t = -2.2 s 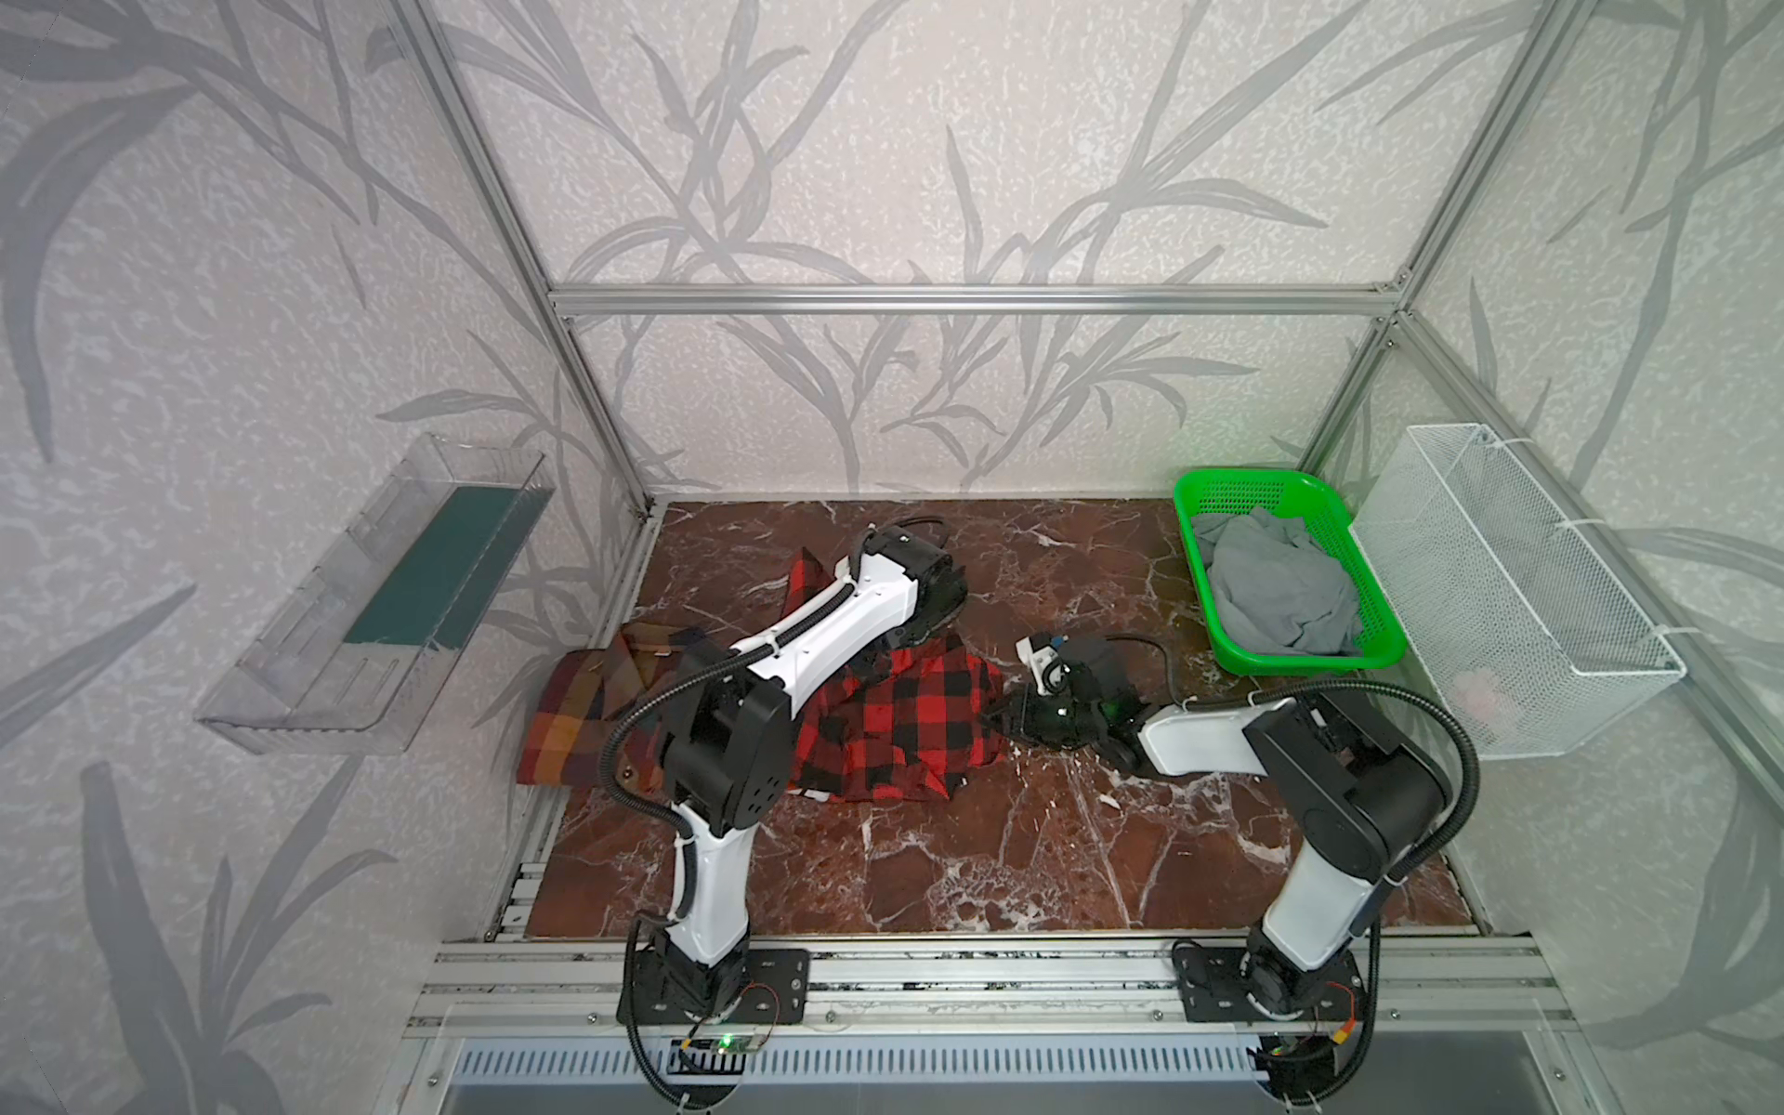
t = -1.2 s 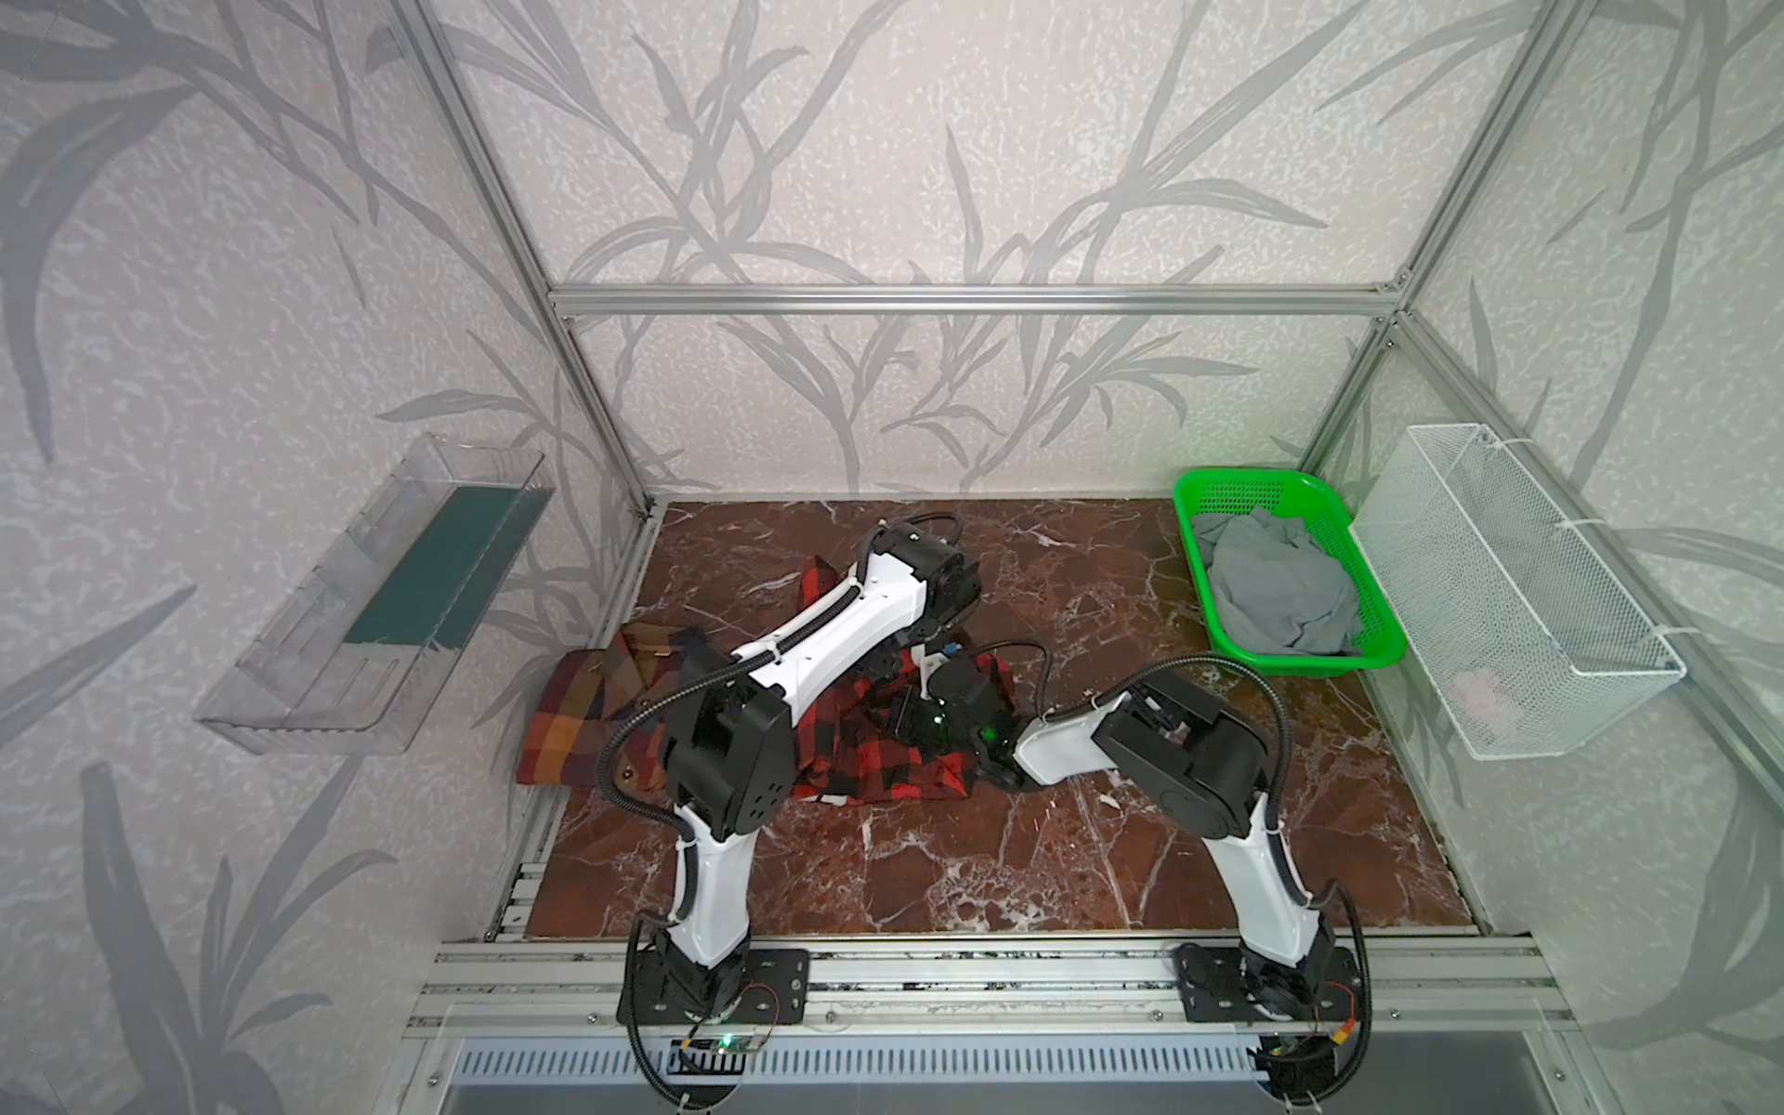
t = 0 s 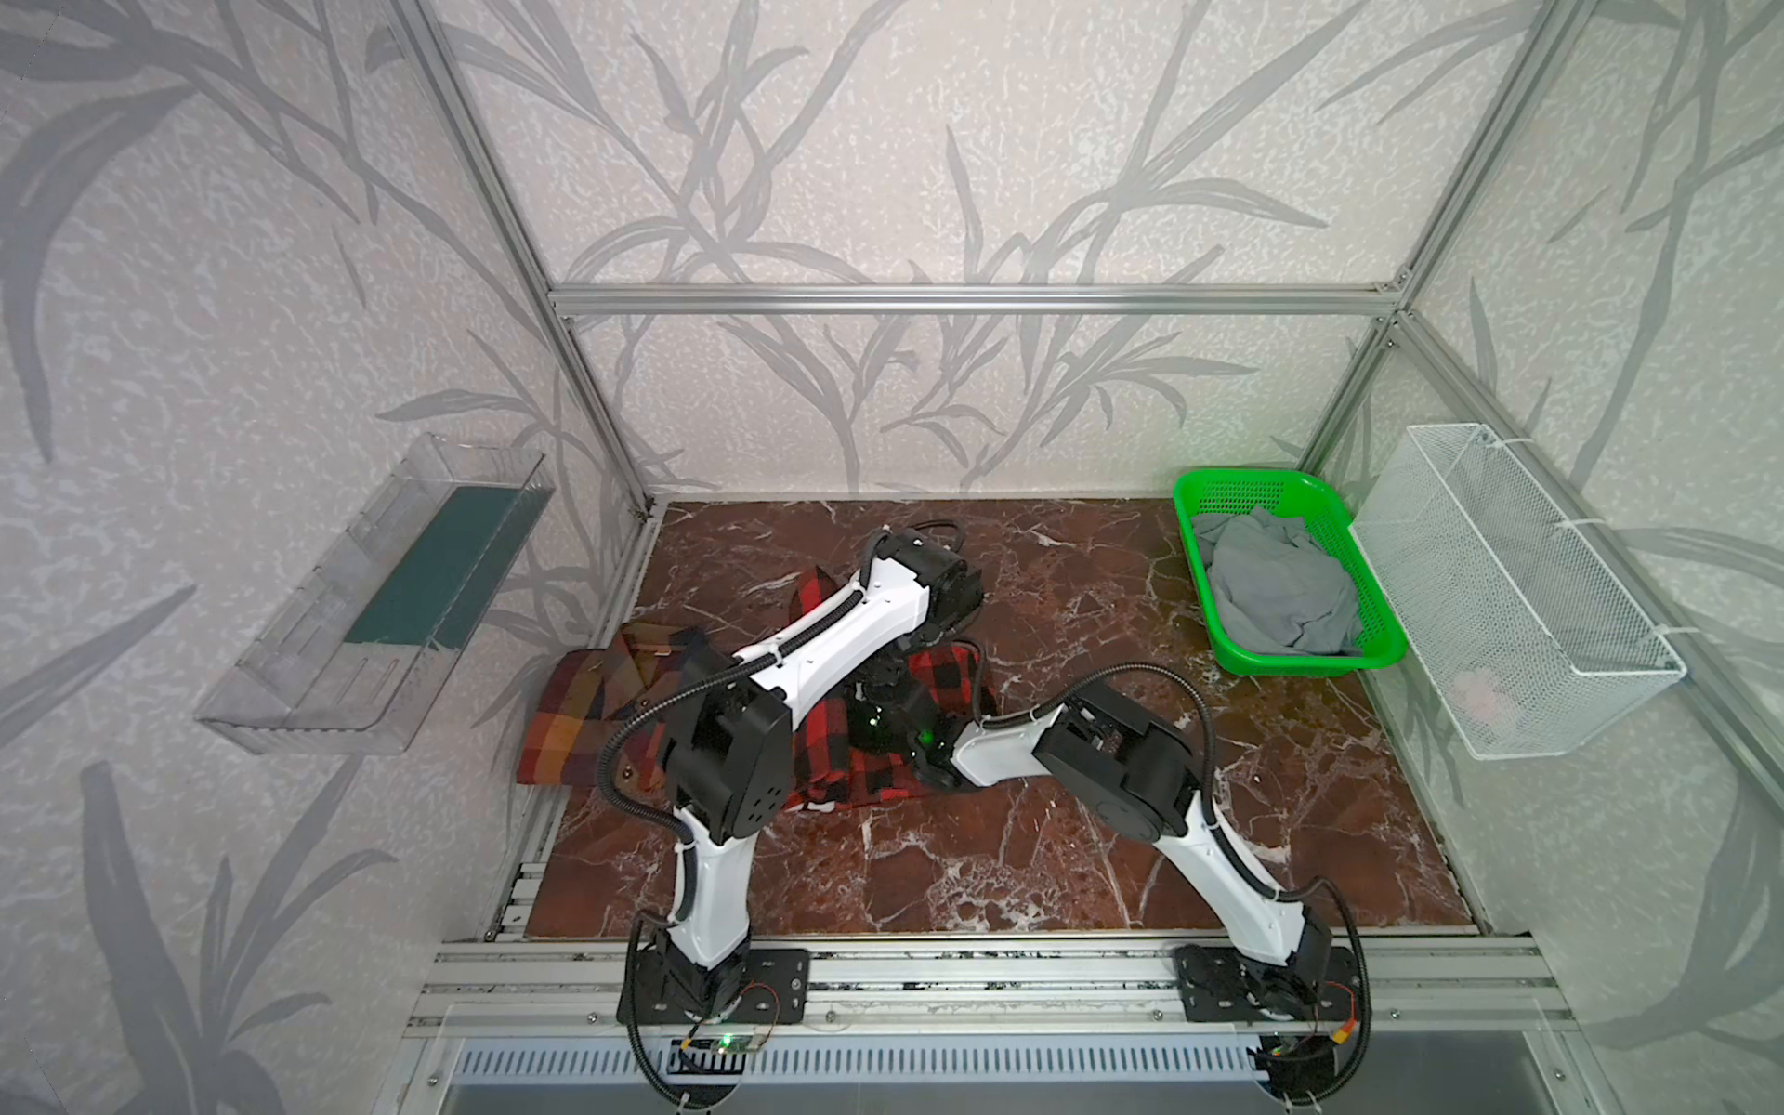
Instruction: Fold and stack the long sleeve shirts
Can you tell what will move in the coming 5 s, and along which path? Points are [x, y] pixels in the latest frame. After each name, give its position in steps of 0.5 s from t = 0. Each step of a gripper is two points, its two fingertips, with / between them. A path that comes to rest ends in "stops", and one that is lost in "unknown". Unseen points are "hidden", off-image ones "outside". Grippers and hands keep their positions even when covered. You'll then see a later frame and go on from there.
red and black plaid shirt: [884, 714] [875, 716] [881, 716] [884, 714] [892, 708] [906, 706] [917, 705] [926, 705] stops
left gripper: [926, 649]/[942, 644] [931, 652]/[948, 647] [931, 652]/[948, 647] [923, 649]/[939, 644] [939, 649]/[956, 644] [977, 663]/[993, 658] [1001, 681]/[1017, 674] [1022, 699]/[1038, 691] [1026, 694]/[1043, 686] [1026, 682]/[1047, 674] [981, 641]/[1006, 634]
right gripper: [850, 719]/[853, 739] [853, 733]/[856, 753] [861, 728]/[864, 747] [892, 711]/[895, 730] [992, 702]/[990, 722] [1013, 709]/[1008, 729] stops

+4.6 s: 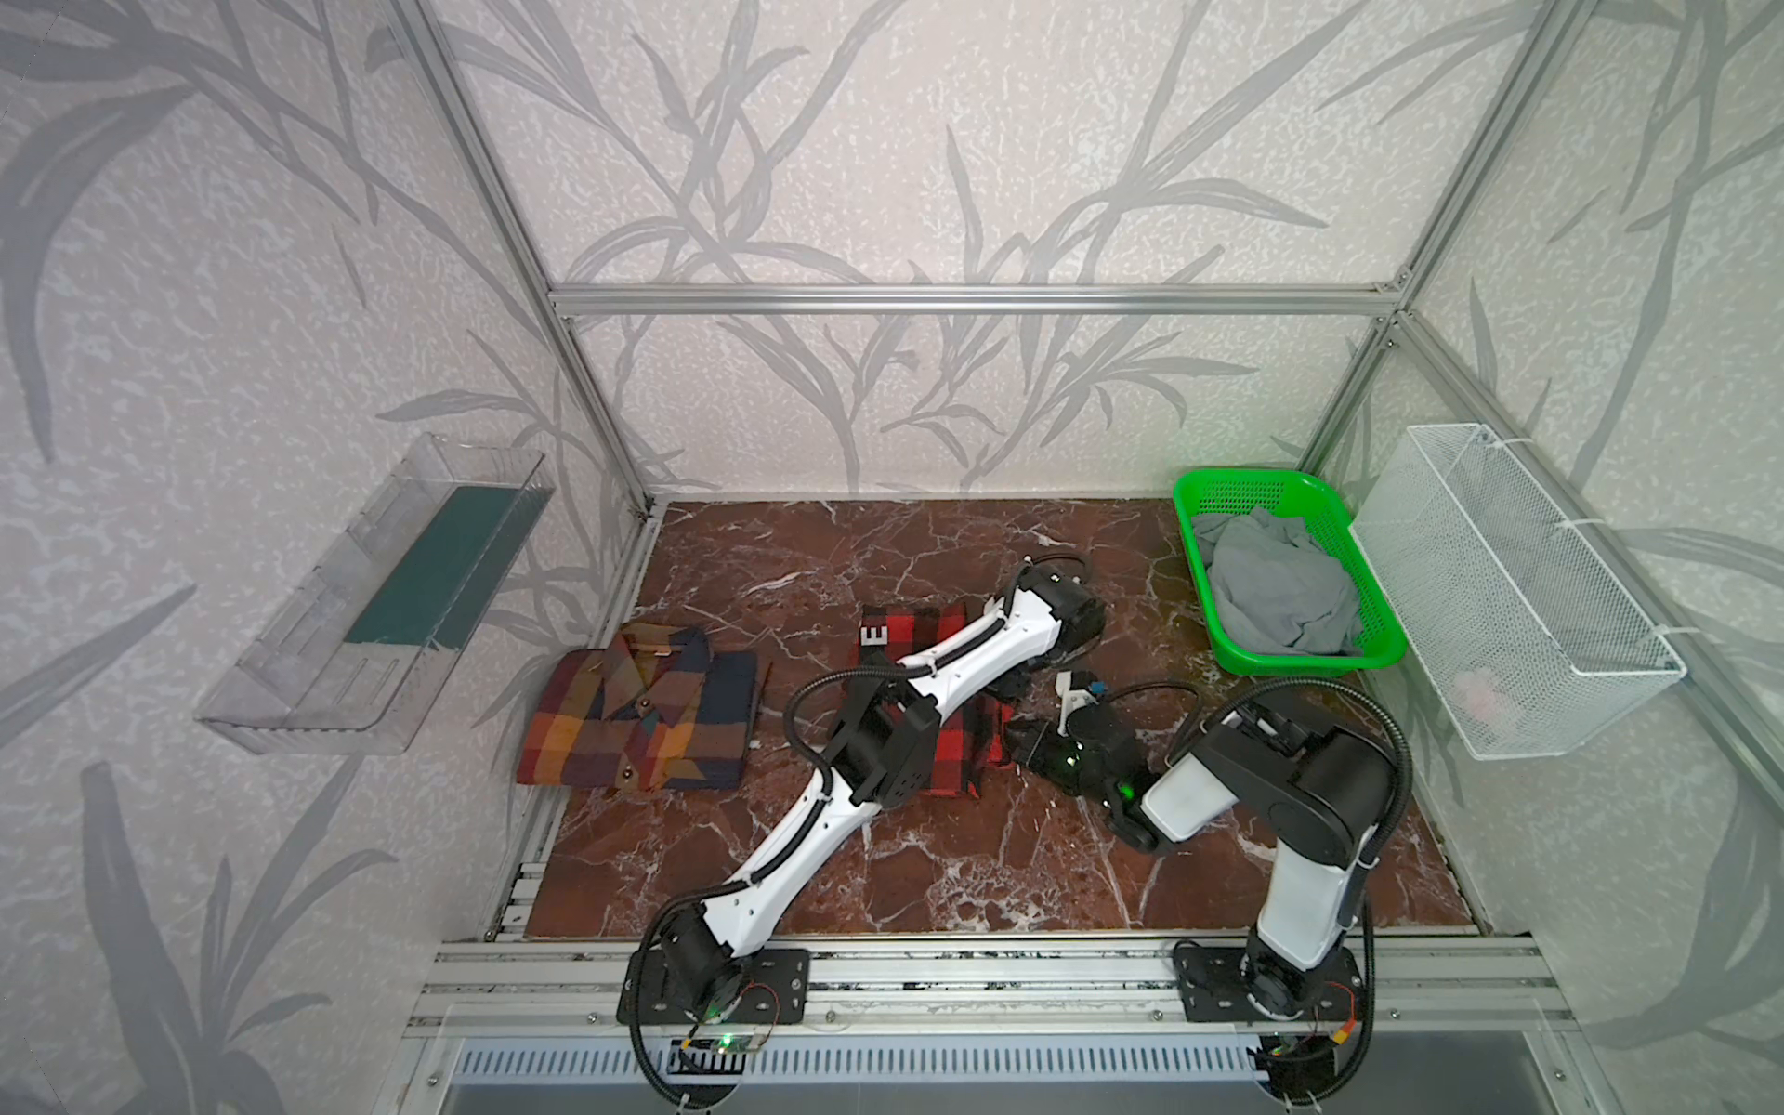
red and black plaid shirt: [934, 702] [934, 709] [934, 711] [930, 711] [925, 711] [921, 711] [928, 714] [936, 716] [935, 716] [934, 716] [967, 720]
left gripper: [1026, 680]/[1048, 672] [967, 633]/[992, 627] [884, 656]/[909, 650] [877, 655]/[902, 650] [890, 645]/[915, 639] [903, 635]/[928, 629] [916, 649]/[942, 645] [931, 673]/[958, 669] [959, 707]/[983, 699] [975, 729]/[997, 718] [963, 720]/[983, 715]
right gripper: [1006, 730]/[1003, 750] [1020, 719]/[1017, 739] [958, 667]/[960, 687] [946, 677]/[949, 697] [950, 704]/[953, 725] [955, 731]/[958, 753] [991, 697]/[994, 721] [1025, 662]/[1027, 687] [1018, 682]/[1021, 705] [1003, 697]/[1006, 720] [1002, 691]/[1006, 714]

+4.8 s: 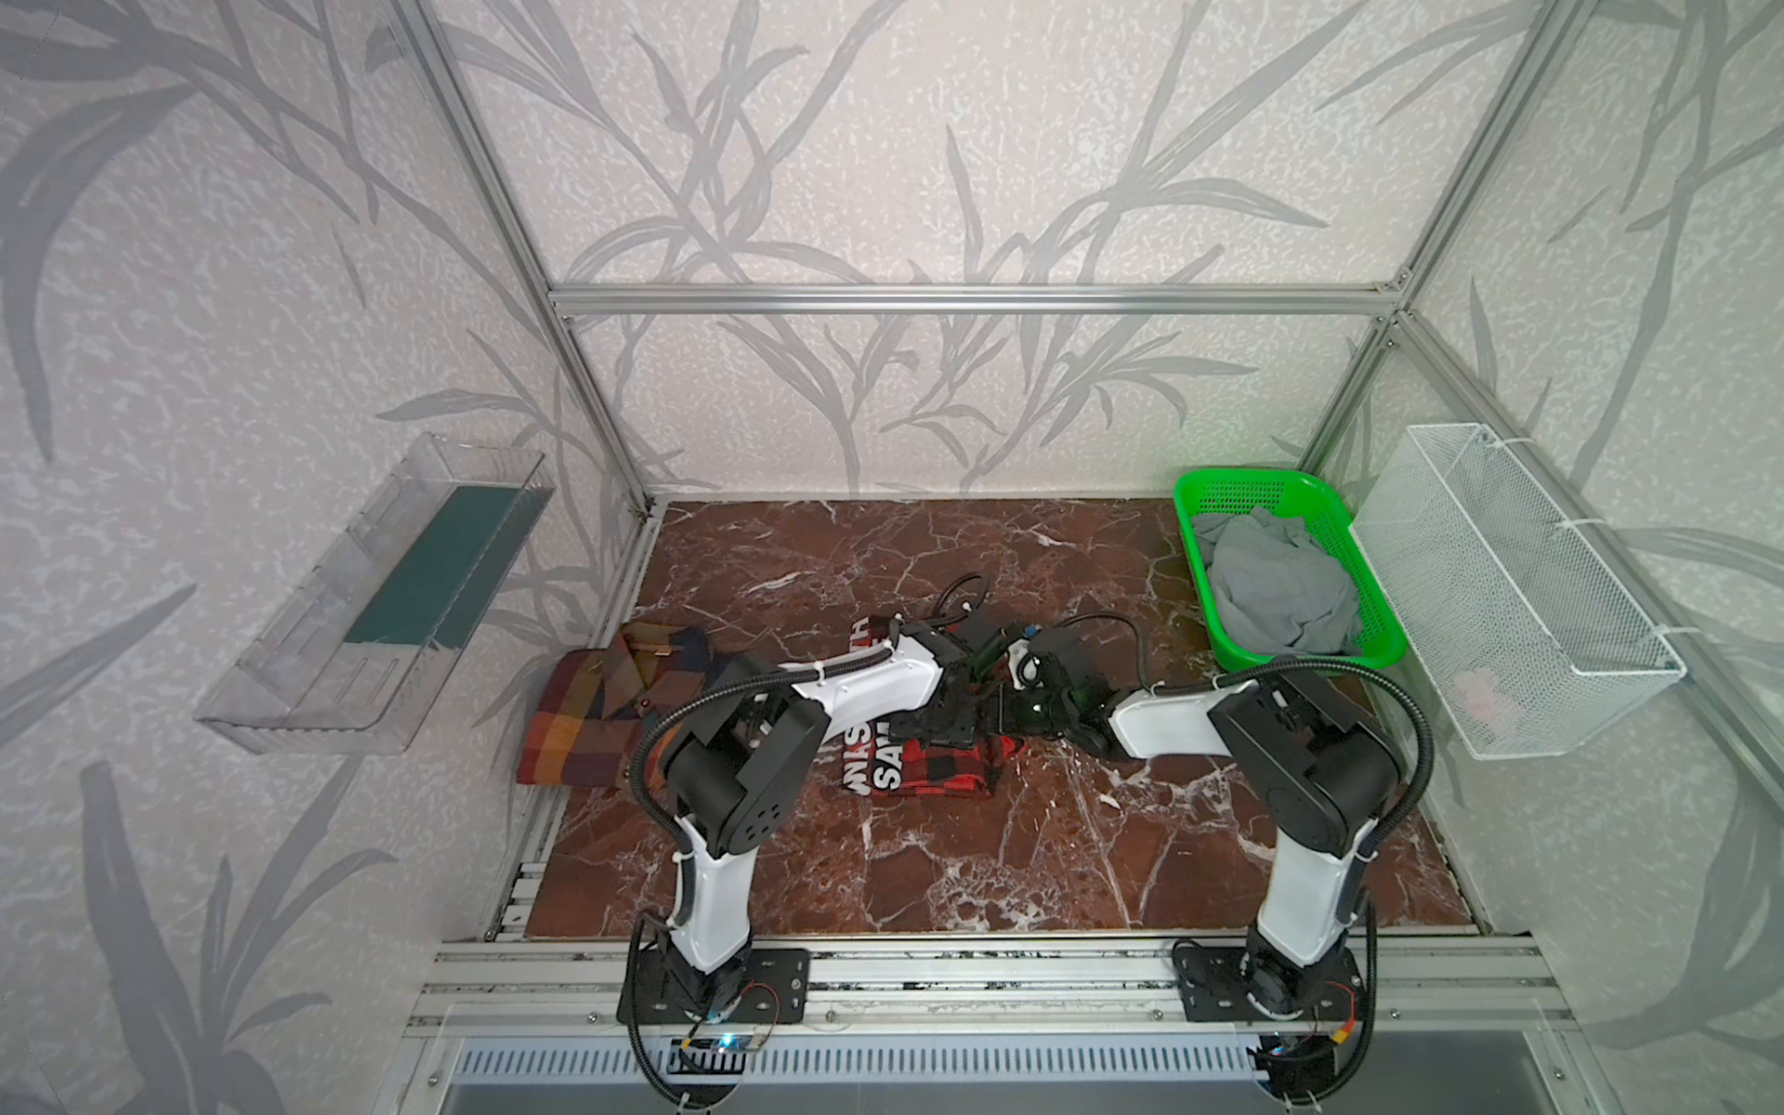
red and black plaid shirt: [934, 716] [1017, 725] [1101, 734] [1148, 746] [1045, 767] [984, 780] [984, 780] [967, 784] [918, 792] [884, 797] [892, 795]
left gripper: [973, 730]/[995, 719] [949, 703]/[965, 708] [925, 677]/[935, 697] [894, 662]/[900, 695] [837, 696]/[845, 728] [815, 721]/[824, 751] [844, 734]/[854, 760] [876, 708]/[887, 734] [880, 668]/[890, 697] [852, 711]/[857, 741] [851, 811]/[846, 837]
right gripper: [987, 702]/[990, 725] [1025, 675]/[1031, 697] [1062, 647]/[1073, 669] [1072, 647]/[1086, 668] [968, 762]/[986, 775] [943, 819]/[961, 830] [1036, 789]/[1051, 809] [1046, 817]/[1060, 839] [974, 852]/[991, 876] [933, 812]/[951, 836] [959, 766]/[975, 786]

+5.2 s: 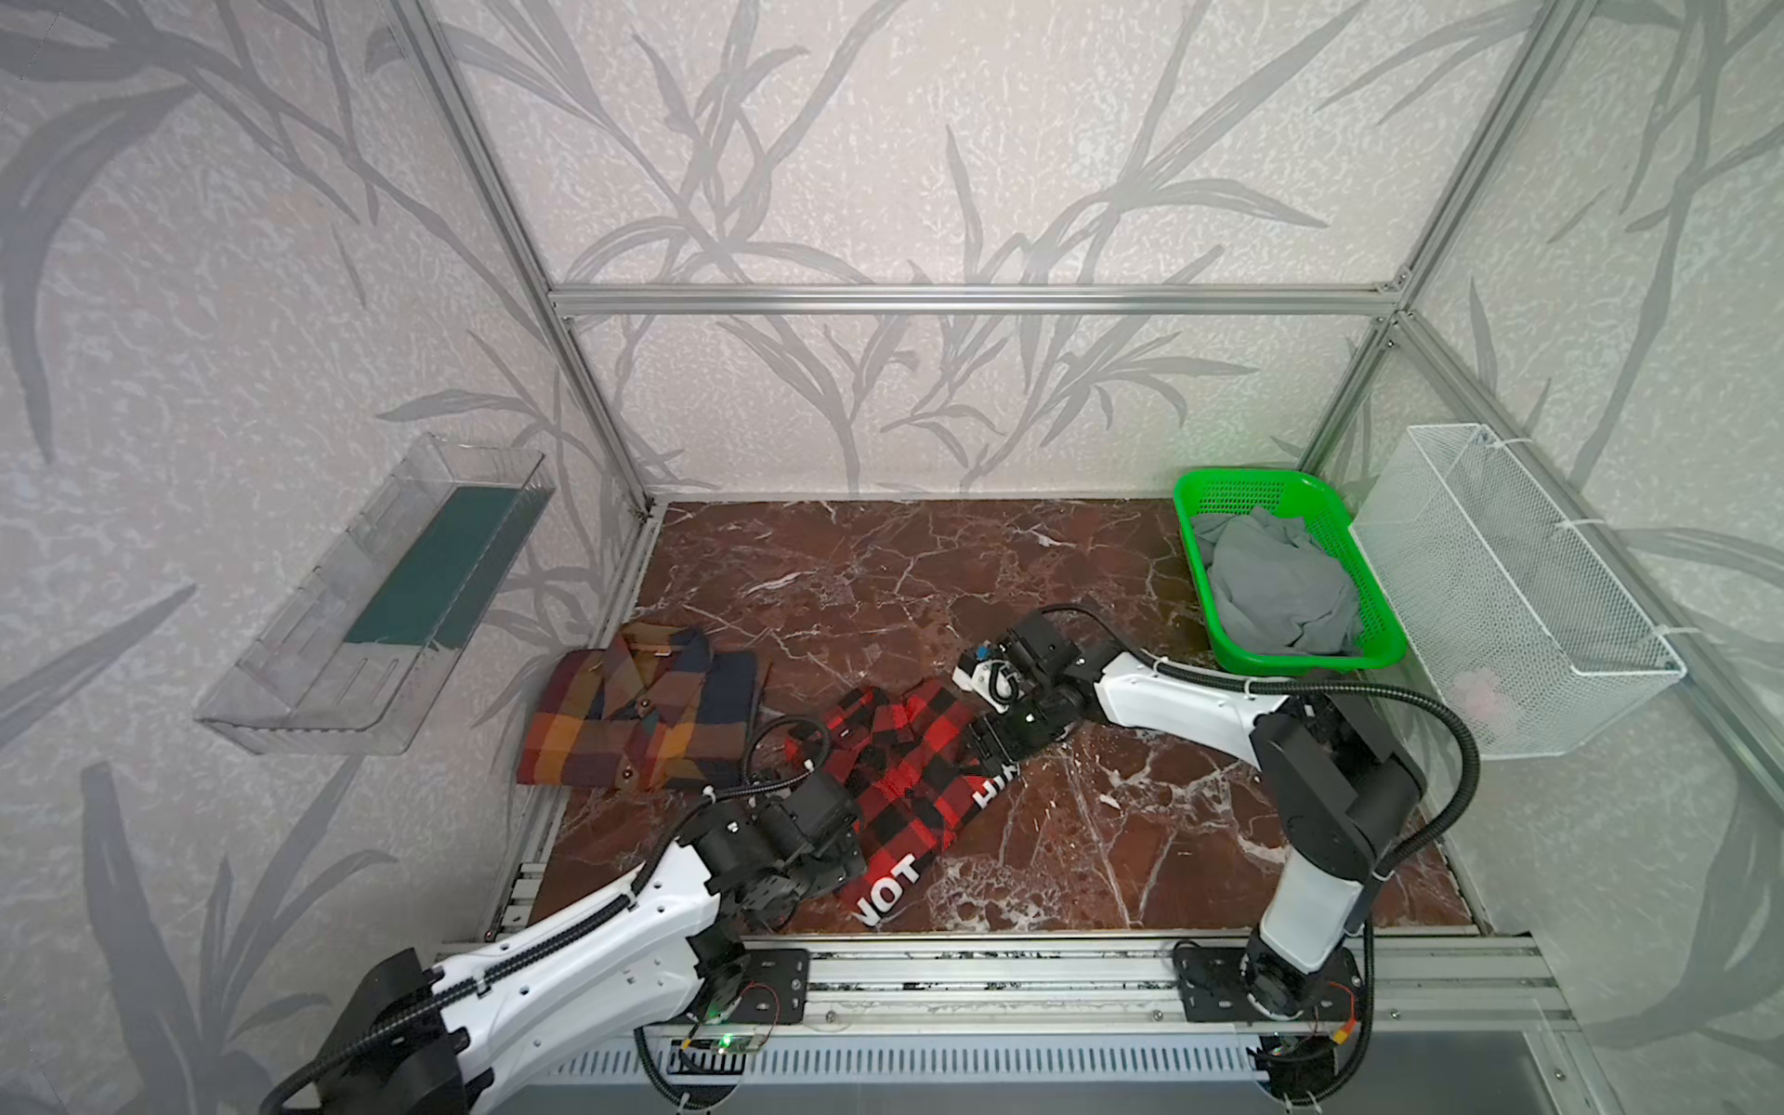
red and black plaid shirt: [895, 794] [897, 793] [899, 792] [899, 789] [855, 746] [726, 709] [666, 707] [634, 711] [622, 714] stops
left gripper: [850, 850]/[842, 875] [858, 844]/[850, 869] [866, 838]/[858, 863] [878, 826]/[870, 852] [826, 748]/[820, 773] [713, 708]/[707, 733] [675, 677]/[668, 701] [659, 647]/[649, 668] [667, 634]/[656, 662] [691, 631]/[677, 665] [711, 638]/[705, 665]
right gripper: [970, 747]/[984, 767] [971, 747]/[985, 767] [972, 747]/[986, 767] [971, 750]/[985, 769] [921, 755]/[935, 777] [797, 735]/[807, 760] [736, 726]/[744, 751] [701, 727]/[710, 752] [691, 741]/[701, 764] [696, 748]/[710, 770] [810, 731]/[832, 749]

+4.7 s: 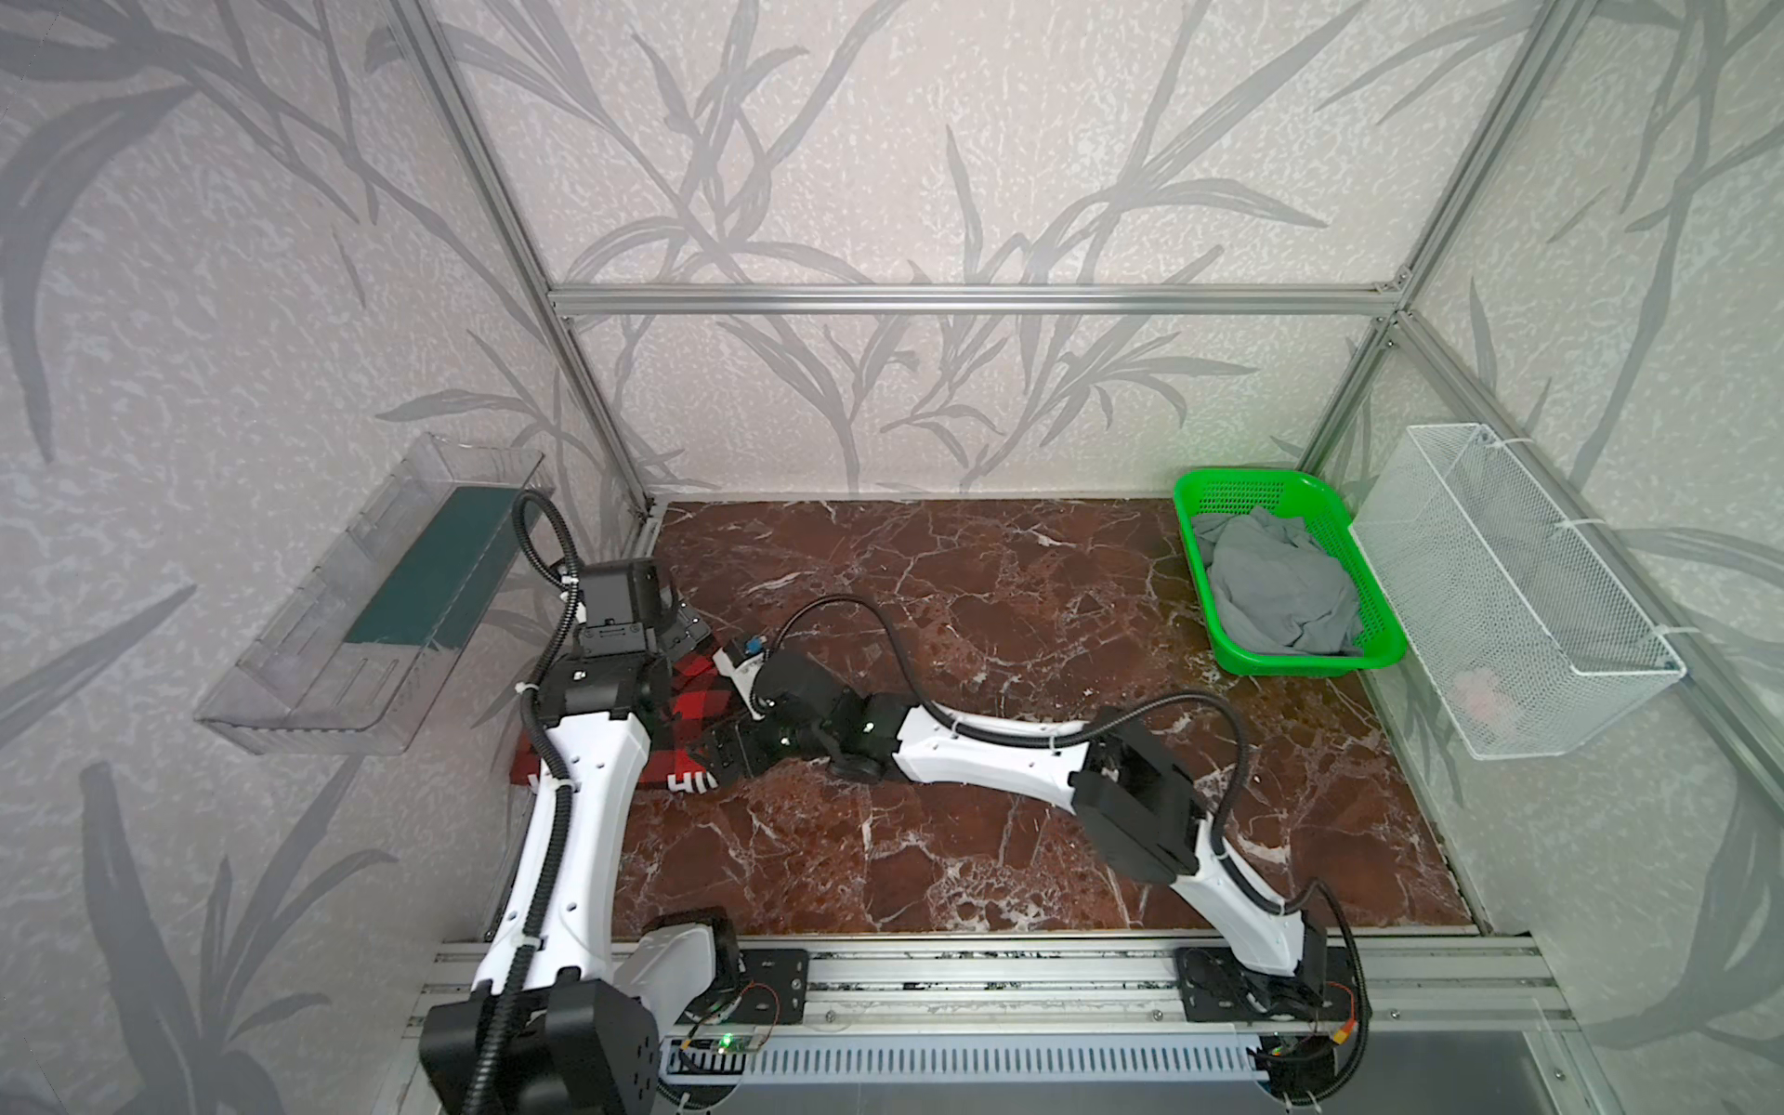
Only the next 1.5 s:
left gripper: [702, 630]/[686, 663] [716, 644]/[718, 666] [730, 658]/[750, 668] [739, 666]/[769, 669]
right gripper: [702, 750]/[719, 772] [882, 719]/[907, 734] [1063, 688]/[1094, 695] [1171, 669]/[1207, 672]

